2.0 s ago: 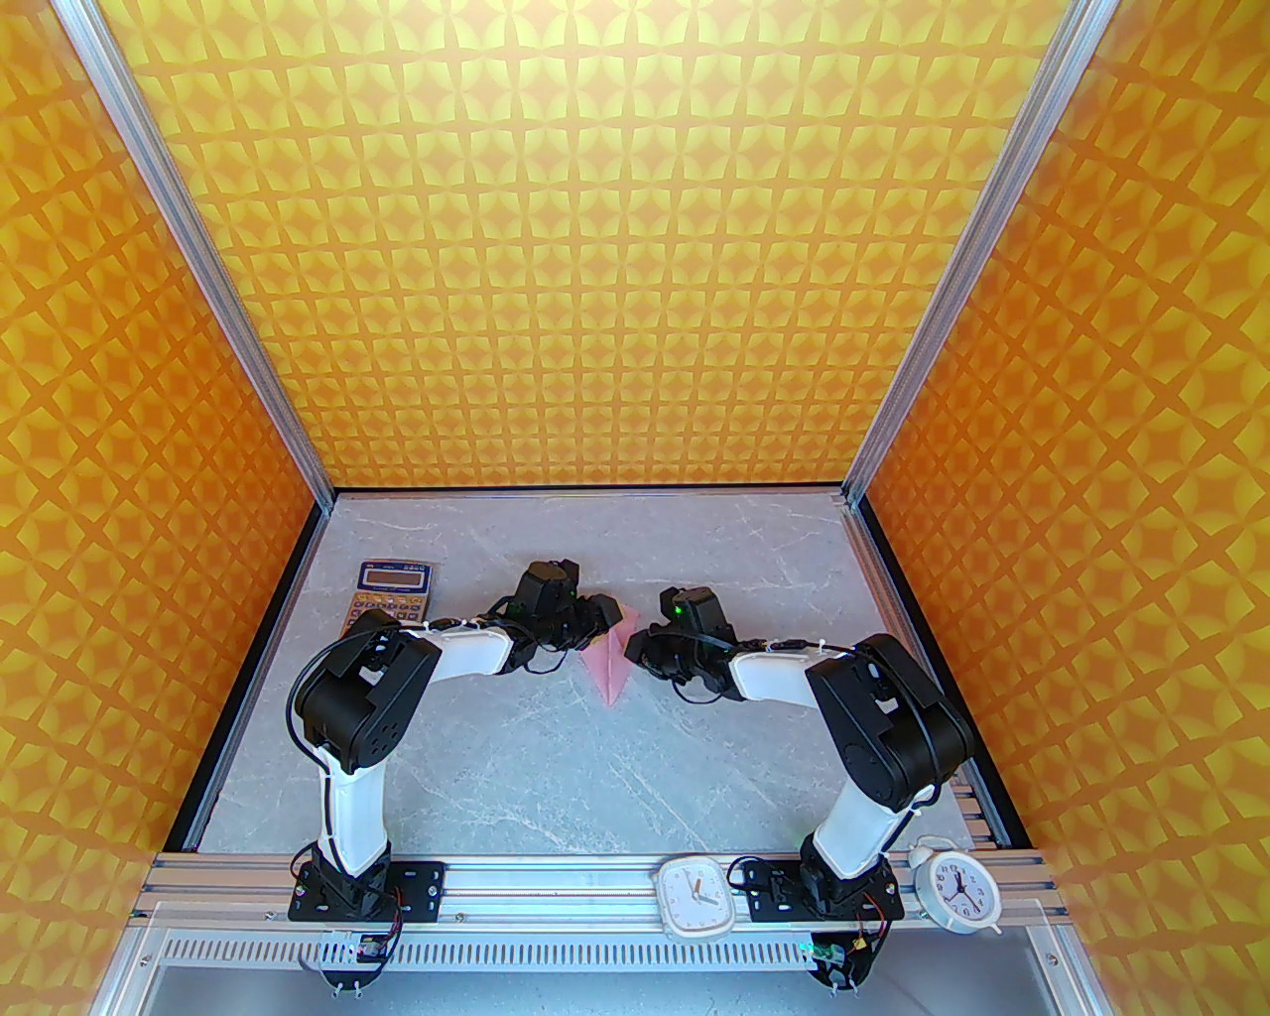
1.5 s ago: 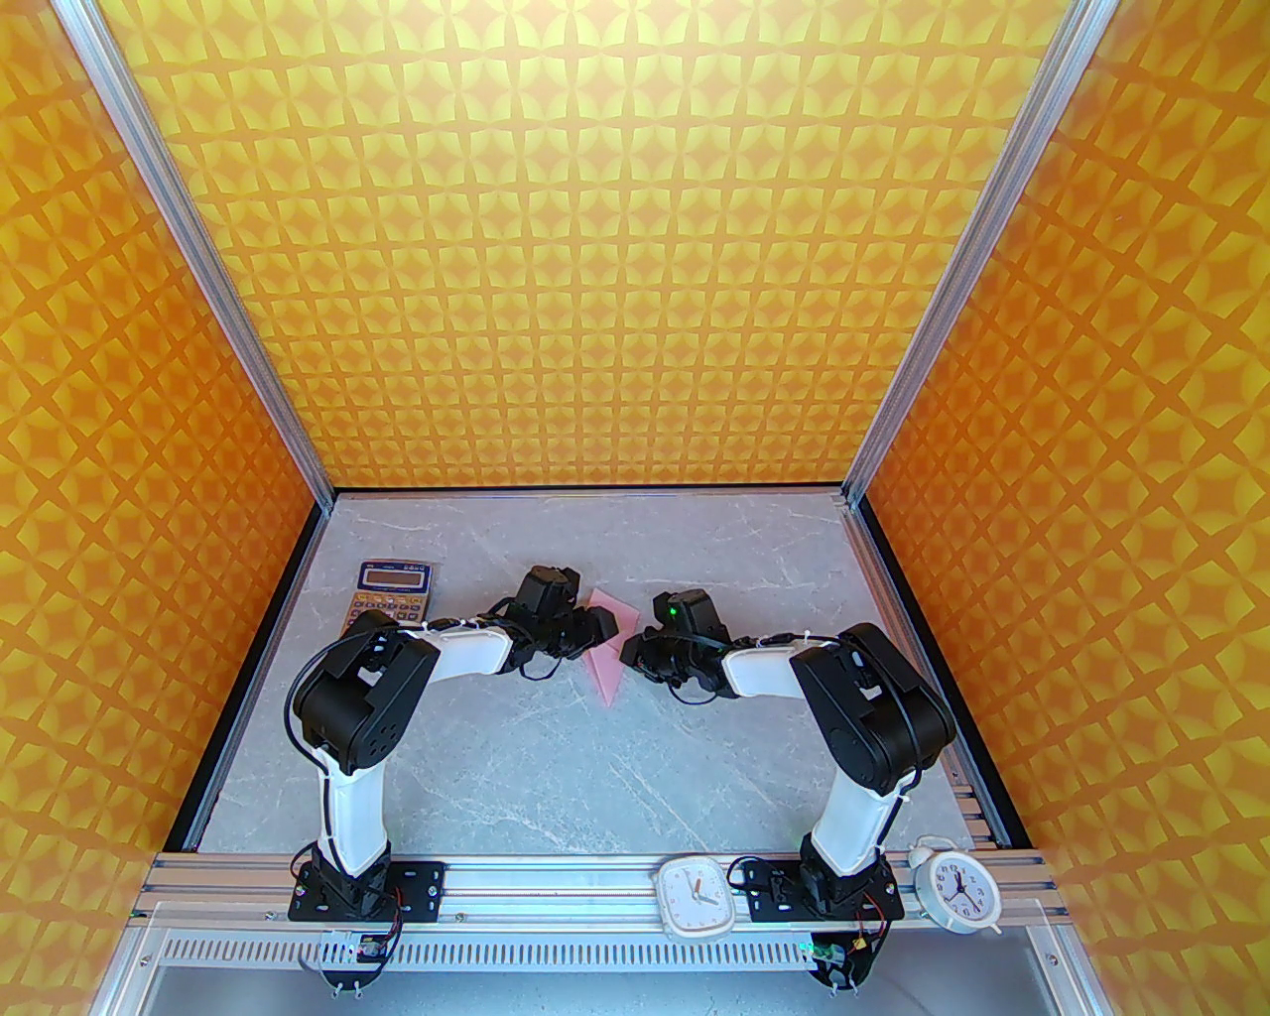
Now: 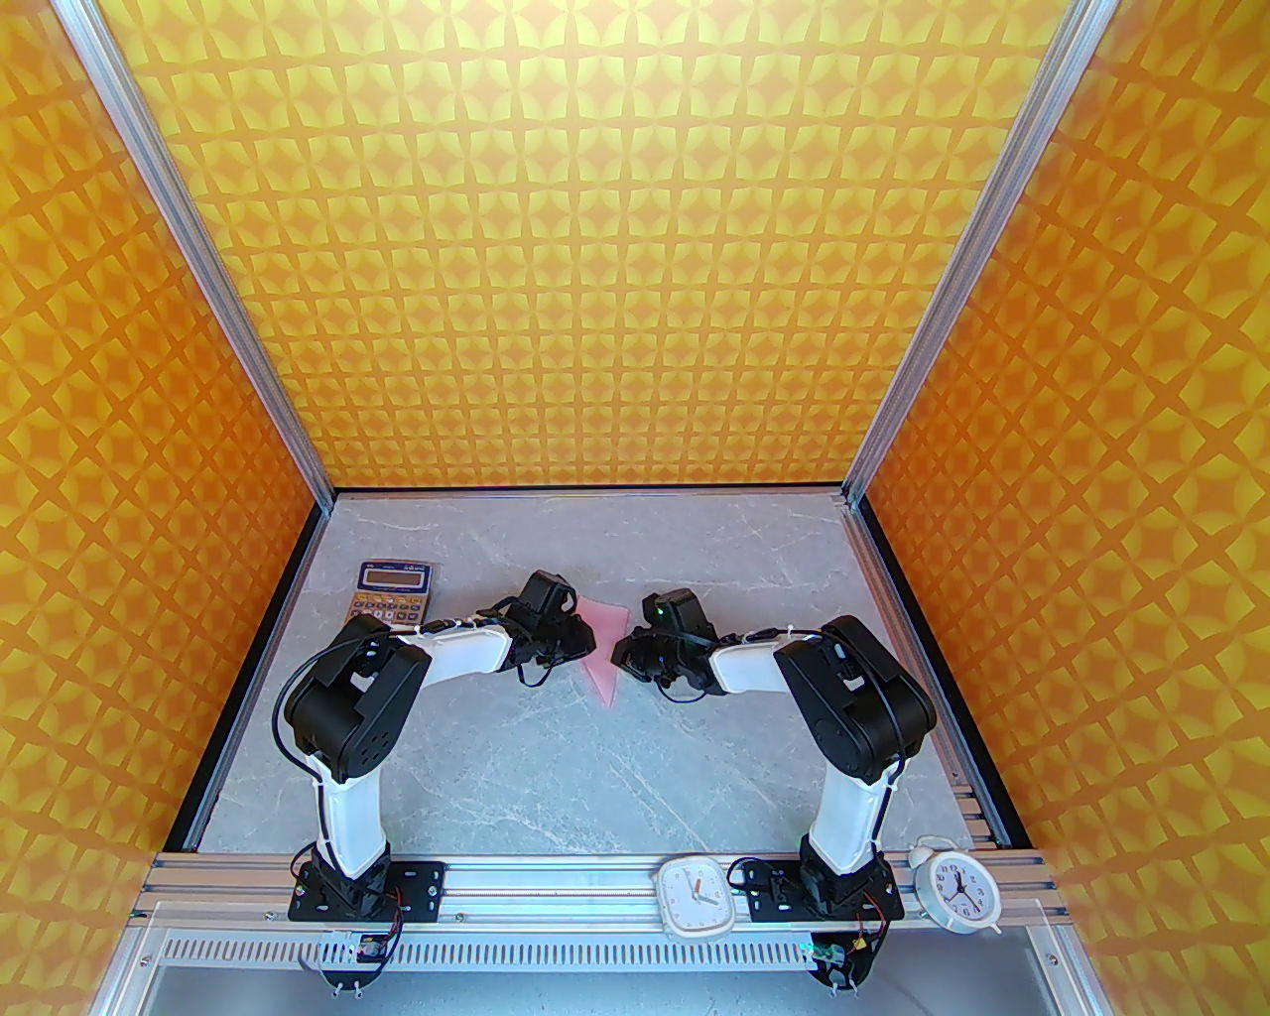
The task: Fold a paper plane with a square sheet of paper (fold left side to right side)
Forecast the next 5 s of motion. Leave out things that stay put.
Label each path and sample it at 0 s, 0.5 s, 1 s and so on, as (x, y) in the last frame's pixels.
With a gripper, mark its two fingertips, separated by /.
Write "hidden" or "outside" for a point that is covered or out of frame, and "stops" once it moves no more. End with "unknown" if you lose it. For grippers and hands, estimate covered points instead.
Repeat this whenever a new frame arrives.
left gripper: (593, 643)/(589, 649) (595, 640)/(591, 646) (596, 637)/(592, 643) (601, 633)/(597, 639) (611, 628)/(607, 634) (620, 623)/(616, 628) stops

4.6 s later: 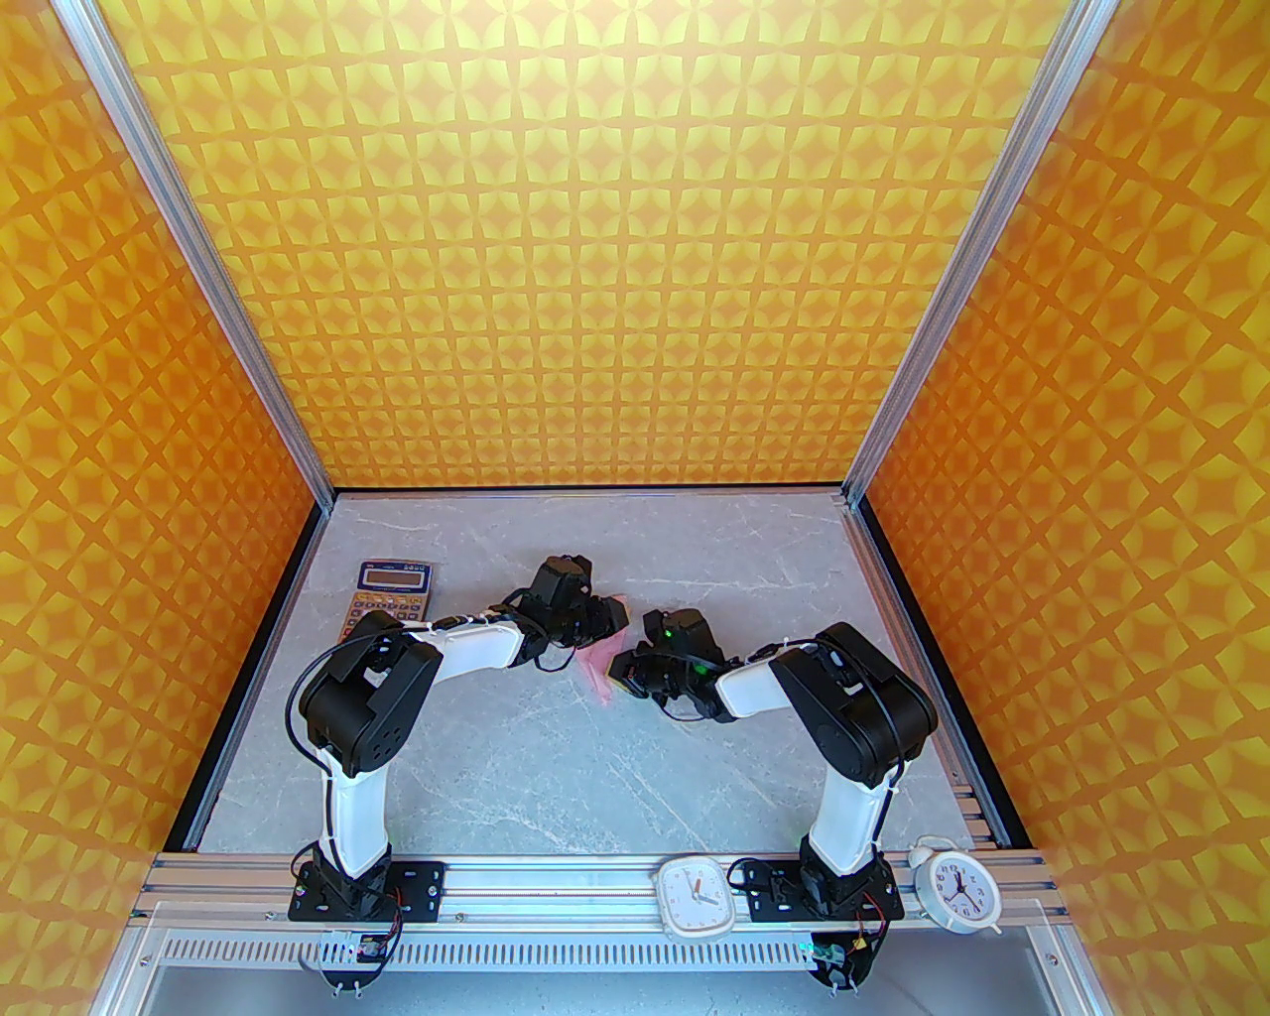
left gripper: (625, 621)/(621, 627) (625, 623)/(621, 629) (622, 621)/(618, 627) (621, 621)/(617, 627) (621, 619)/(617, 625) (621, 619)/(617, 625) (619, 619)/(615, 625) (611, 635)/(607, 641) (611, 672)/(607, 678) stops
right gripper: (609, 671)/(613, 679) (611, 655)/(615, 663) (613, 641)/(615, 649) (615, 634)/(615, 642) stops

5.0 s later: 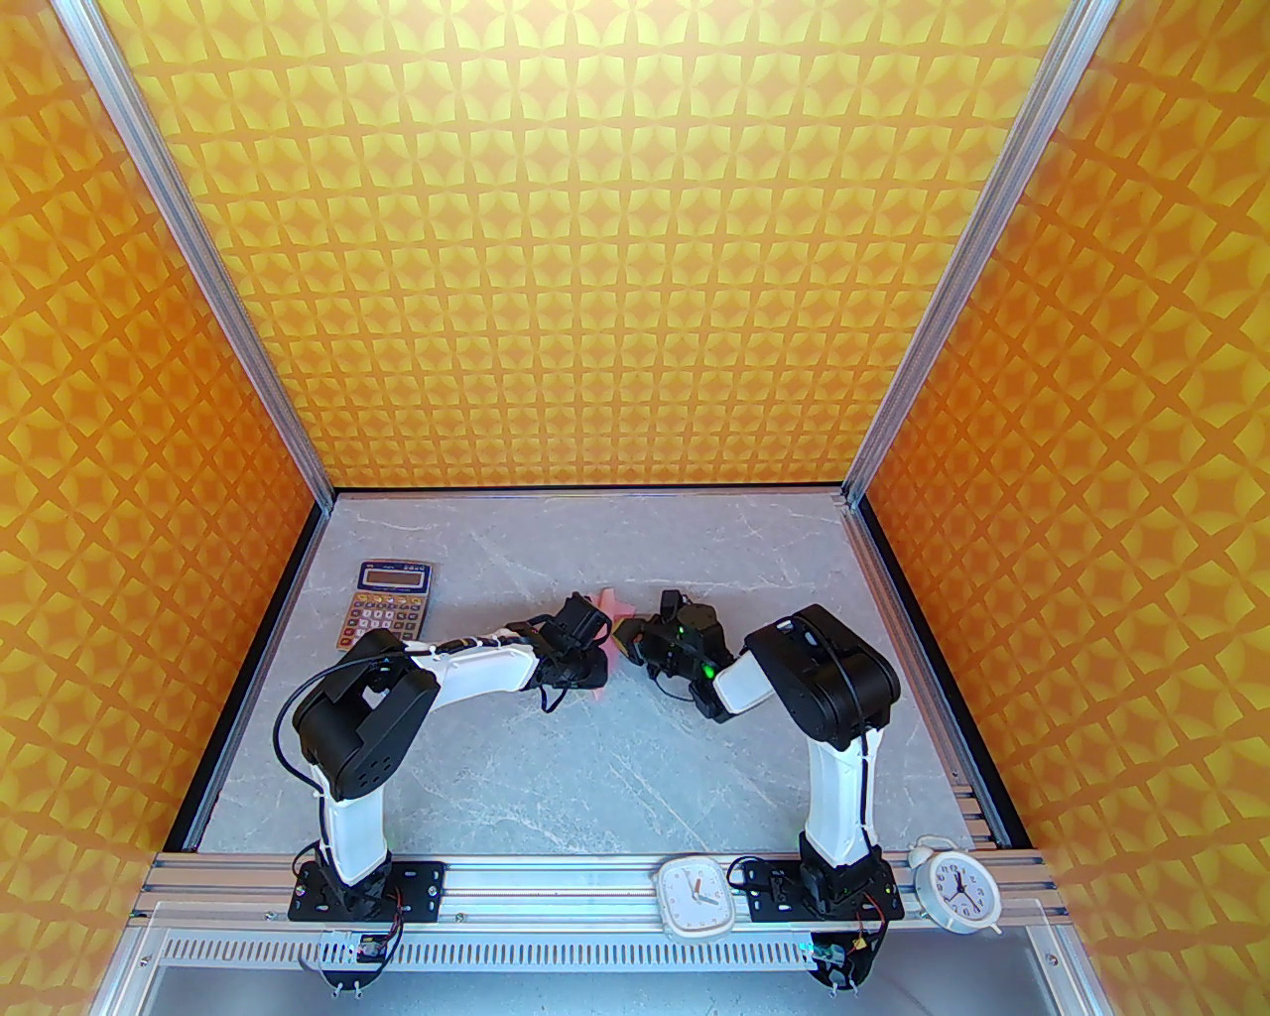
left gripper: (605, 675)/(601, 681) (608, 681)/(604, 687) (612, 683)/(608, 689) (594, 656)/(590, 662) (591, 651)/(587, 657) (591, 651)/(587, 657) (591, 651)/(587, 657) (592, 651)/(588, 657) (593, 651)/(589, 657) (598, 650)/(594, 656) (624, 658)/(620, 664)

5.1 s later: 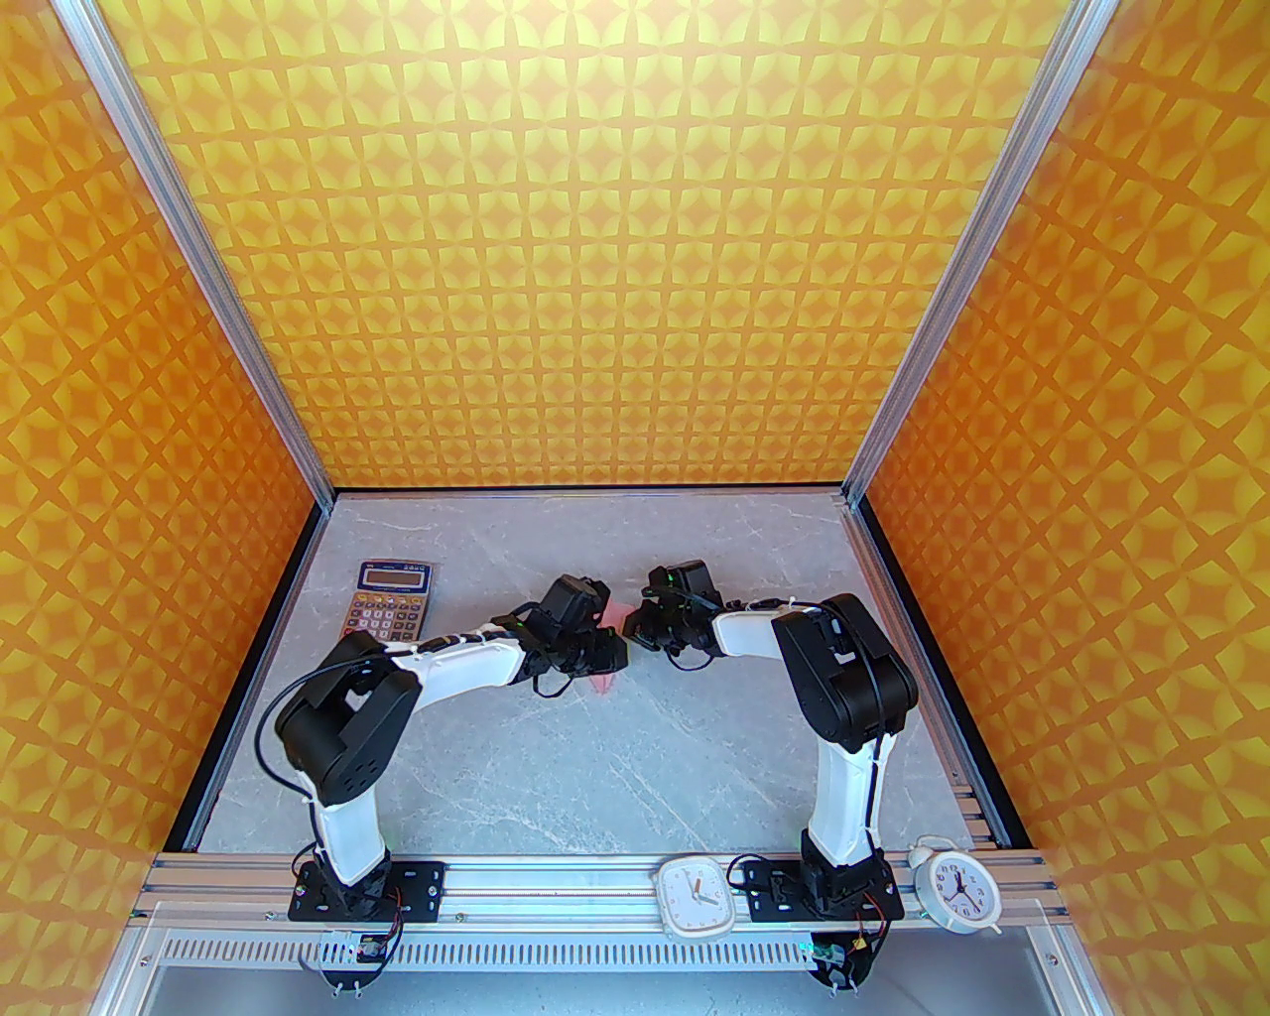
left gripper: (627, 659)/(623, 665) (621, 673)/(617, 679) (619, 677)/(615, 683) (618, 677)/(614, 683) (616, 677)/(612, 683) (615, 678)/(611, 684) (611, 684)/(607, 690) (609, 687)/(605, 693) (625, 645)/(621, 651) (617, 653)/(613, 659) (616, 637)/(613, 643)

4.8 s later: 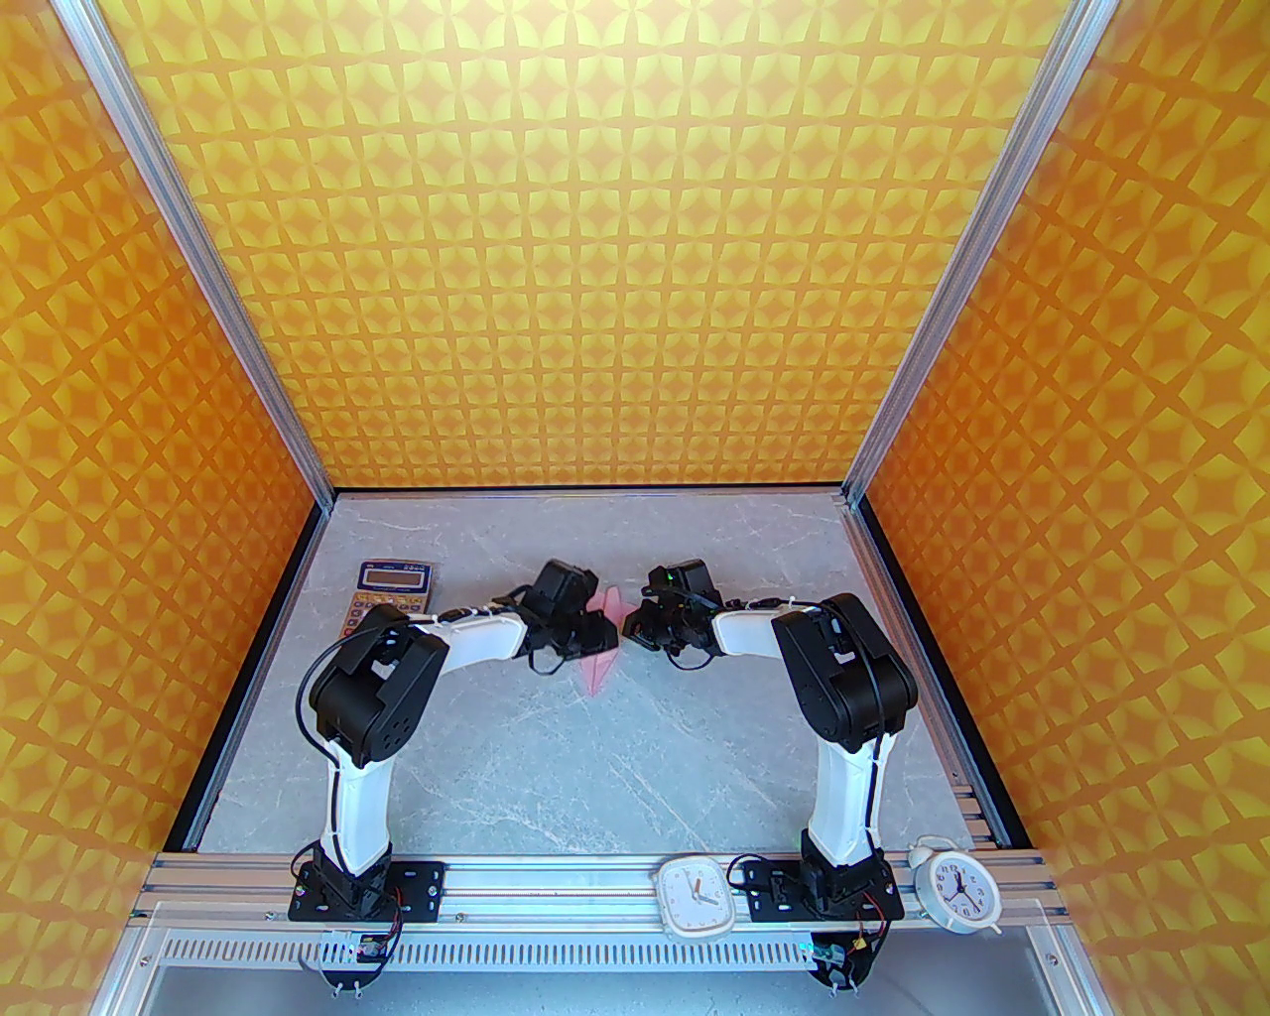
left gripper: (617, 641)/(613, 647) (615, 629)/(611, 635) (617, 625)/(613, 631) (625, 602)/(621, 608) (621, 608)/(617, 614) (619, 611)/(615, 617) (619, 611)/(615, 617) (619, 611)/(615, 617) (621, 603)/(617, 609) (613, 619)/(609, 625) (603, 640)/(599, 645)
right gripper: (623, 629)/(625, 637) (623, 629)/(625, 637) (623, 629)/(625, 637) (623, 629)/(625, 637) (622, 626)/(624, 634) (609, 635)/(611, 643) (594, 651)/(596, 659) (597, 661)/(599, 669) stops

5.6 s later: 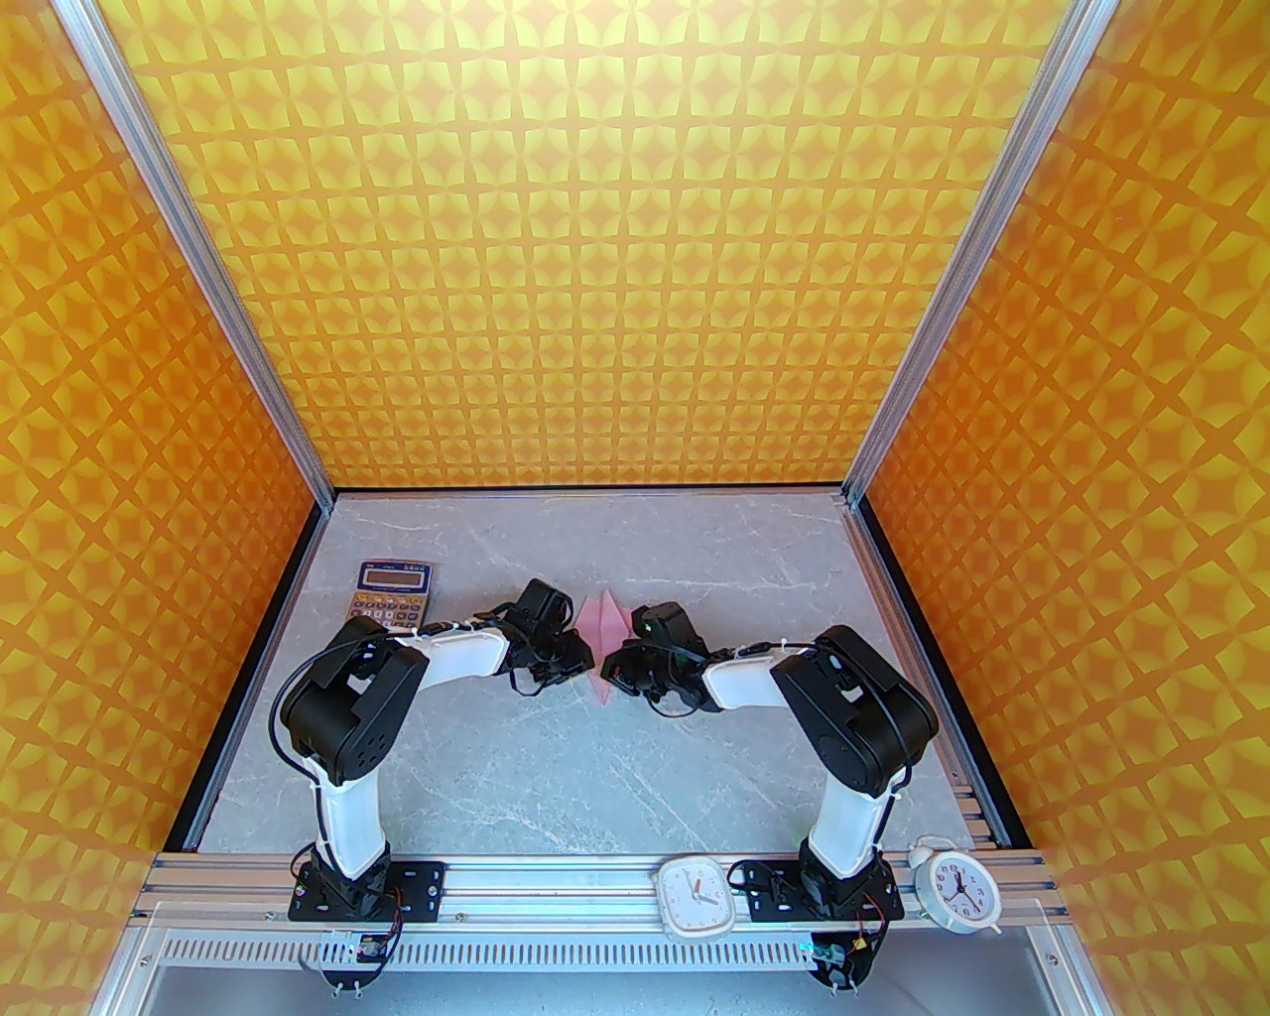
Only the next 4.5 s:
left gripper: (591, 663)/(587, 669) (587, 659)/(583, 665) (602, 636)/(598, 642) (614, 636)/(610, 642) (617, 636)/(613, 642) (619, 630)/(615, 636) (612, 613)/(608, 619) (603, 590)/(599, 596) (593, 568)/(589, 574) (593, 573)/(589, 579)

